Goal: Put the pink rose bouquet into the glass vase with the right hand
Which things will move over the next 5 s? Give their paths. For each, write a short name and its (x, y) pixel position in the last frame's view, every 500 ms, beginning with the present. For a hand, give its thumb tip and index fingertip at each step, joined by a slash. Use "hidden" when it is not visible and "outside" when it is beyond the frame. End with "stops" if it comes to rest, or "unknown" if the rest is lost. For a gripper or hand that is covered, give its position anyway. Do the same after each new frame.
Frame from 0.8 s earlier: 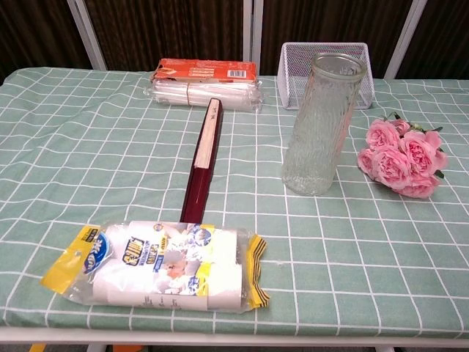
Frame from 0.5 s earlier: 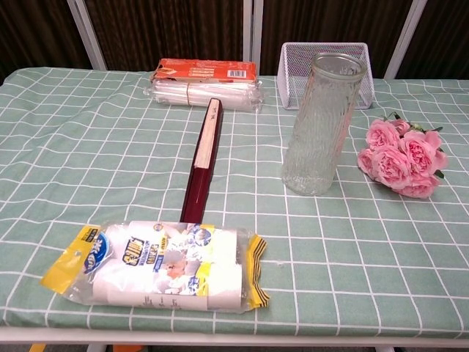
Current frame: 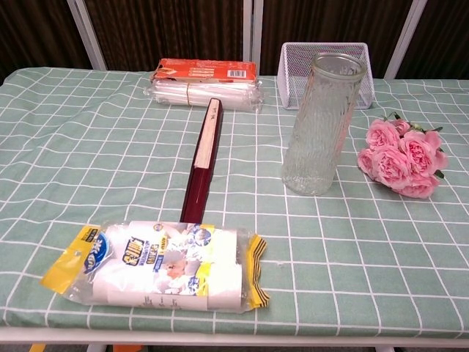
pink rose bouquet: (402, 156) (402, 156) (402, 156) (400, 158) (410, 156) (437, 78) hidden (368, 3) (366, 2) (361, 12) (355, 33)
right robot hand: outside (468, 153)/(418, 104) (446, 163)/(372, 109) (432, 169)/(358, 127) (425, 162)/(381, 131) (458, 76)/(425, 51) outside outside outside (412, 1)/(383, 0) (399, 16)/(376, 2)

